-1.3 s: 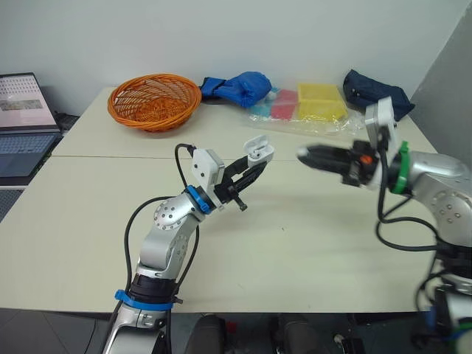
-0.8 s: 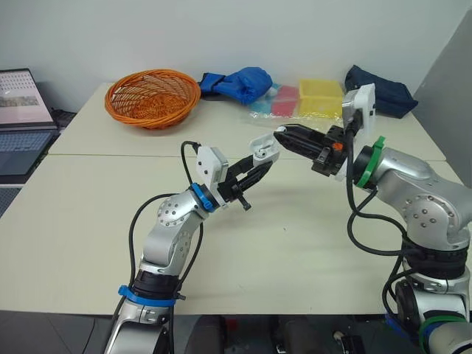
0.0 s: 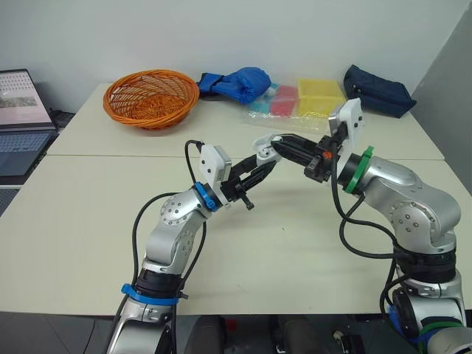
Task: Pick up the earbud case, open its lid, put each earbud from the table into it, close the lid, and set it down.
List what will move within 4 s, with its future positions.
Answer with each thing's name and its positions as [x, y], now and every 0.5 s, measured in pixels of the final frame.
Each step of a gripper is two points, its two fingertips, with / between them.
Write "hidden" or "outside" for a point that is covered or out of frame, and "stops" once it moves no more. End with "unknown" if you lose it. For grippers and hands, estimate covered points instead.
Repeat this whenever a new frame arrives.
white earbud case: [267, 149] [268, 148] [270, 151] [274, 155] [278, 159] [277, 150] [269, 181] [260, 205] [255, 211]
white earbud: [277, 139] [275, 145] [278, 150] hidden hidden hidden hidden hidden hidden
left gripper: [266, 153]/[277, 161] [267, 153]/[277, 160] [269, 155]/[278, 163] [271, 156]/[281, 165] [274, 157]/[283, 167] [274, 149]/[282, 157] [268, 179]/[274, 185] [263, 202]/[267, 207] [231, 191]/[235, 195]
right gripper: [271, 143]/[275, 136] [268, 147]/[277, 136] [302, 125]/[309, 116] [294, 129]/[298, 123] [272, 140]/[274, 137] [288, 119]/[291, 117] [296, 189]/[301, 165] [300, 229]/[306, 193] [301, 223]/[307, 188]

